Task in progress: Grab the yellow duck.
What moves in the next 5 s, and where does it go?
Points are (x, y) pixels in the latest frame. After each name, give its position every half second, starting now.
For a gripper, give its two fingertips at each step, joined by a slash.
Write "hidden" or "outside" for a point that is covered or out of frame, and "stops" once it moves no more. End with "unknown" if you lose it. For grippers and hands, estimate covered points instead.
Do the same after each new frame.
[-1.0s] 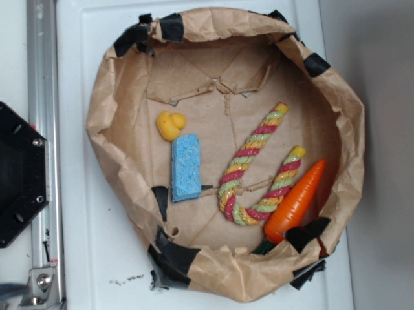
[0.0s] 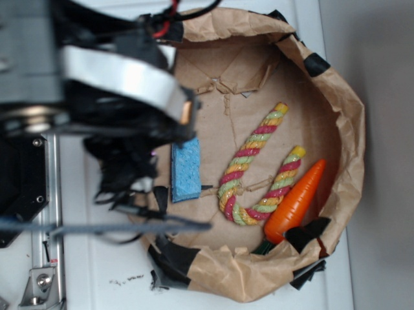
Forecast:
black robot gripper: (133, 171)/(139, 97) (166, 151)/(177, 97) (160, 143)/(175, 100) (145, 140)/(163, 98) (144, 126)/(165, 87) (168, 107)/(184, 58) (202, 123)/(215, 68) (174, 130)/(191, 82) (142, 132)/(165, 94) (150, 137)/(171, 92) (162, 149)/(180, 95)

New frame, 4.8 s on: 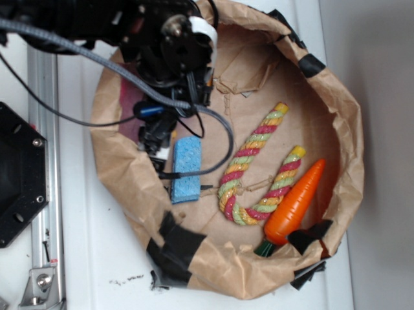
yellow rubber duck: (161, 134) (154, 129) (153, 125) (153, 124) (153, 124) (153, 124) hidden hidden (153, 113) (152, 114) (156, 109)
blue sponge: (187, 169) (189, 168) (191, 168) (192, 167) (192, 167) (192, 167) (192, 167) (192, 167) (194, 166) (196, 164) (198, 162)
black robot gripper: (157, 143)/(176, 90) (169, 153)/(185, 99) (171, 144)/(187, 95) (180, 132)/(195, 83) (195, 116)/(208, 65) (183, 119)/(199, 67) (163, 132)/(179, 81) (150, 136)/(166, 87) (157, 131)/(168, 91) (160, 129)/(168, 95) (165, 123)/(172, 92)

